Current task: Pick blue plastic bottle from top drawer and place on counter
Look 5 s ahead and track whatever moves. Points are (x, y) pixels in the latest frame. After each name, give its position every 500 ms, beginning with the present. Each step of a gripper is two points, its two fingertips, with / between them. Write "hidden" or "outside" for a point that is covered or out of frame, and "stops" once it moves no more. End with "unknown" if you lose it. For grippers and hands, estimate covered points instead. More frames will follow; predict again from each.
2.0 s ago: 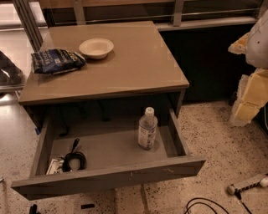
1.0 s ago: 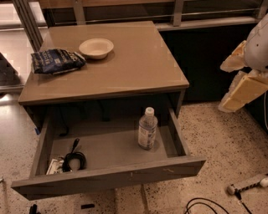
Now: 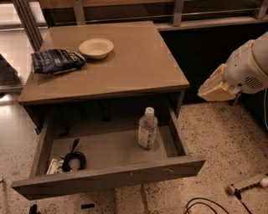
robot gripper with yellow fingers: (198, 95)/(200, 90) (197, 97)/(198, 92) (187, 102)/(189, 97) (177, 107)/(179, 101) (170, 110)/(172, 105) (163, 125)/(170, 98) (157, 131)/(165, 98) (149, 134)/(156, 102) (143, 138)/(149, 105) (141, 141)/(148, 106) (139, 144)/(146, 107)

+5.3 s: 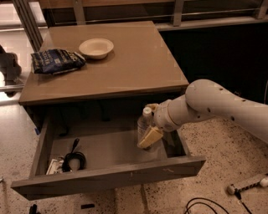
clear plastic bottle with white cap: (147, 129) (146, 130) (145, 127) (144, 122) (144, 116) (142, 101) (141, 89) (139, 79) (136, 64) (133, 54) (132, 51)
robot gripper with yellow fingers: (138, 146)/(145, 107) (139, 138)/(145, 113) (138, 132)/(144, 111) (137, 126)/(143, 105) (136, 121)/(142, 99) (133, 105)/(140, 81) (131, 92)/(139, 69) (129, 80)/(137, 58) (125, 65)/(134, 45) (123, 53)/(131, 35) (122, 50)/(130, 33)

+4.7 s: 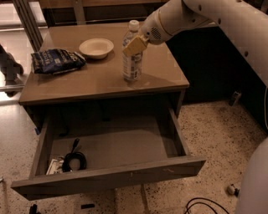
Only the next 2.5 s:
robot gripper with yellow fingers: (123, 51)/(131, 34) (122, 50)/(130, 33) (122, 51)/(130, 34) (121, 53)/(129, 36) (121, 53)/(129, 36) (121, 57)/(130, 35)

